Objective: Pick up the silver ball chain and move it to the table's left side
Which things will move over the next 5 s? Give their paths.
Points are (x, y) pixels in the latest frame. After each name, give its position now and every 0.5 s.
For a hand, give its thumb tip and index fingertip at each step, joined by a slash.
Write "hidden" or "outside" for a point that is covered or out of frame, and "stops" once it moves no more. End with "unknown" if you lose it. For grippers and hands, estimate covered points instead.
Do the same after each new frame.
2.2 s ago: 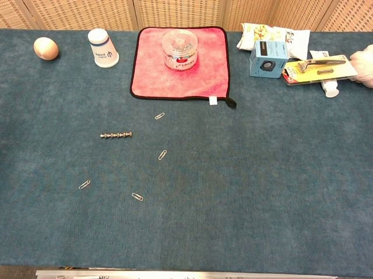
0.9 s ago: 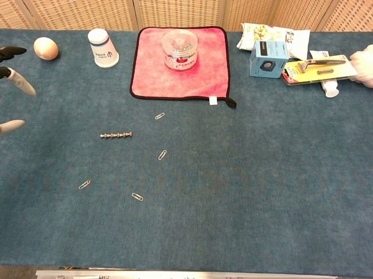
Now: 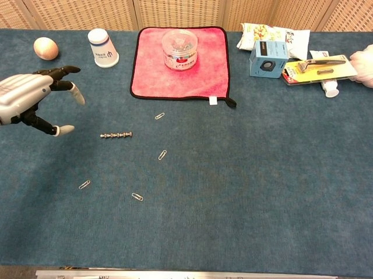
five-fingered robot hand: (73, 127)/(83, 103) (93, 128)/(107, 81) (97, 133)/(110, 86) (106, 137)/(118, 94) (112, 137)/(125, 96) (111, 139)/(124, 99) (109, 138)/(122, 97) (108, 137)/(120, 100) (107, 138)/(114, 120) (105, 137)/(108, 125) (105, 136)/(105, 128)

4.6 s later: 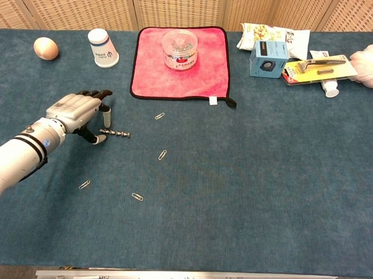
silver ball chain: (115, 133) (115, 133) (115, 133) (115, 133) (114, 133) (110, 131) (100, 131) (83, 136) (69, 153) (68, 167) (71, 176)
five-fingered robot hand: (105, 137)/(107, 126) (105, 136)/(105, 128) (107, 137)/(107, 129) (109, 137)/(109, 130) (109, 136)/(108, 131) (106, 135)/(104, 130) (95, 134)/(93, 129) (77, 140)/(75, 135) (62, 157)/(61, 152) (59, 171)/(58, 166) (61, 179)/(60, 174)

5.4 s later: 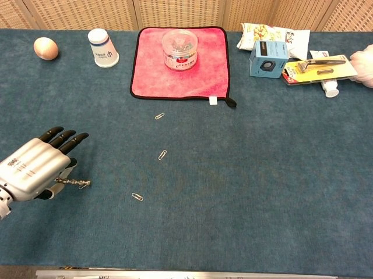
silver ball chain: (73, 182) (76, 185) (88, 190) (95, 191) (99, 192) (106, 194) (113, 194) (117, 193) (113, 191) (105, 187) (92, 179)
silver paper clip: (85, 185) (89, 186) (102, 191) (109, 193) (112, 194) (119, 197) (126, 196) (129, 196) (125, 194) (118, 189) (106, 181)
silver paper clip: (138, 197) (138, 197) (138, 197) (138, 197) (138, 197) (138, 197) (138, 197) (138, 197) (134, 195) (127, 191) (112, 184)
five-fingered robot hand: (62, 185)/(61, 180) (65, 187)/(64, 182) (78, 192)/(77, 186) (85, 193)/(85, 187) (88, 193)/(89, 188) (95, 195)/(96, 189) (102, 194)/(103, 188) (105, 193)/(107, 188) (102, 191)/(103, 186) (94, 188)/(95, 182) (81, 181)/(80, 175)

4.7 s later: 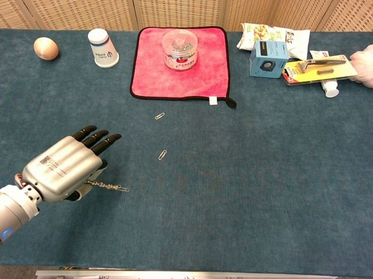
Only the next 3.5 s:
silver ball chain: (102, 185) (85, 175) (50, 156) (30, 141) (30, 138) (36, 144) (62, 153) (62, 153)
silver paper clip: (115, 187) (100, 176) (69, 156) (51, 140) (43, 140) (41, 148) (50, 152) (50, 152)
silver paper clip: (124, 189) (105, 180) (75, 160) (58, 144) (48, 144) (43, 150) (47, 149) (47, 149)
five-fingered robot hand: (90, 186)/(91, 180) (74, 177)/(73, 171) (42, 159)/(41, 153) (25, 145)/(22, 139) (24, 140)/(23, 133) (24, 143)/(30, 130) (0, 137)/(6, 105) outside

